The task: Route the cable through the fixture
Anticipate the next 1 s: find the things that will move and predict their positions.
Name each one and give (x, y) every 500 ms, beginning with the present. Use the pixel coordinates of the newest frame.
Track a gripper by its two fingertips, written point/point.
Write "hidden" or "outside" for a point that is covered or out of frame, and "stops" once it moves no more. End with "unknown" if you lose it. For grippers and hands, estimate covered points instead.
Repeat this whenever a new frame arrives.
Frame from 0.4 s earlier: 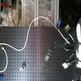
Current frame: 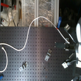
robot's right gripper: (72, 22)/(72, 21) (68, 23)/(68, 22) (65, 23)/(65, 23)

